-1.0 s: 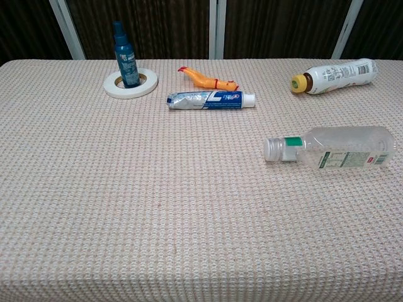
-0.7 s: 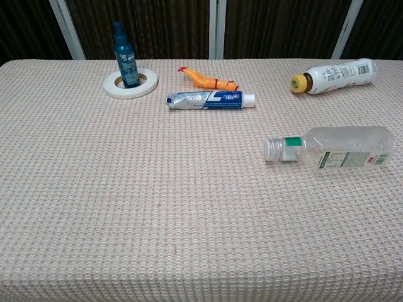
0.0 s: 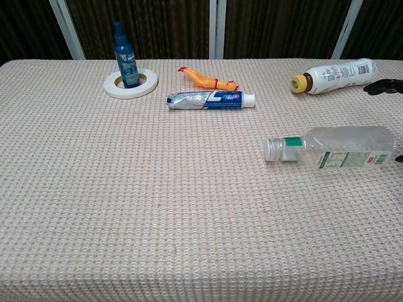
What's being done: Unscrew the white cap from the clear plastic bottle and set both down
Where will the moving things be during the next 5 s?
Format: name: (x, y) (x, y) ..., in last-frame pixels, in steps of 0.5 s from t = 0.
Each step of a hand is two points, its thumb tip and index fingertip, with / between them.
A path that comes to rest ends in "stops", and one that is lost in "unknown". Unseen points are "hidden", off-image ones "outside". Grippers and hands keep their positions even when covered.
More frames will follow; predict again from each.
clear plastic bottle with green label: (335, 147) (335, 147) (335, 147) (303, 125) (228, 100) (173, 79) (167, 81) (159, 84) (159, 77) (157, 76) (155, 75)
white bottle cap: (269, 150) (269, 150) (269, 150) (233, 119) (153, 73) (91, 40) (82, 42) (73, 42) (73, 30) (69, 29) (66, 26)
left robot hand: outside outside outside outside outside (65, 67)/(63, 0) (72, 61)/(69, 0) (73, 50)/(74, 0) (70, 50)/(74, 0) (69, 43)/(73, 0) (70, 41)/(72, 0)
right robot hand: (396, 159)/(364, 89) (358, 167)/(328, 106) (348, 165)/(325, 127) (316, 143)/(302, 103) (248, 120)/(237, 75) (195, 103)/(188, 58) (191, 107)/(182, 60) (183, 110)/(174, 62) (185, 104)/(177, 55) stops

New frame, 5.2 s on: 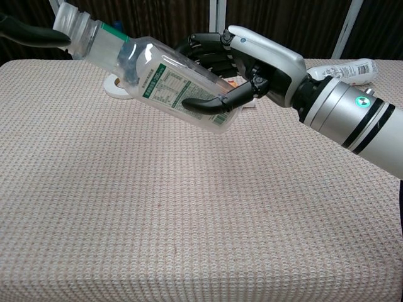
clear plastic bottle with green label: (155, 74) (156, 73) (161, 69) (164, 66) (162, 66) (162, 65) (161, 63) (174, 63) (228, 73) (268, 85) (261, 128)
white bottle cap: (65, 25) (64, 23) (71, 17) (74, 14) (72, 13) (71, 11) (68, 6) (58, 8) (45, 53) (78, 151) (80, 159)
left robot hand: (70, 41)/(72, 0) (67, 39)/(72, 0) (60, 51)/(65, 0) (58, 52)/(63, 0) (64, 36)/(70, 0) (66, 27)/(74, 0) (68, 24)/(75, 0) (59, 22)/(67, 3) (39, 67)/(54, 28) (62, 148)/(91, 97) (43, 133)/(67, 61)
right robot hand: (183, 103)/(174, 52) (184, 101)/(175, 51) (189, 98)/(182, 48) (192, 97)/(185, 46) (190, 97)/(184, 46) (190, 95)/(184, 44) (189, 94)/(184, 43) (202, 93)/(196, 41) (250, 95)/(242, 46) (285, 103)/(273, 58) (280, 141)/(259, 98)

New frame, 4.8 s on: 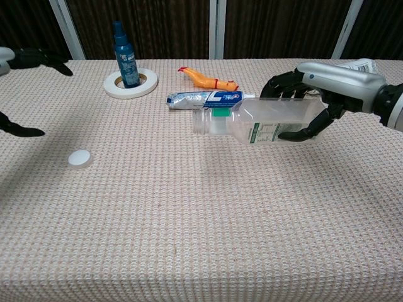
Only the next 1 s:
clear plastic bottle with green label: (263, 121) (258, 142) (256, 142)
right robot hand: (278, 136)/(261, 98) (285, 152)/(254, 96) outside

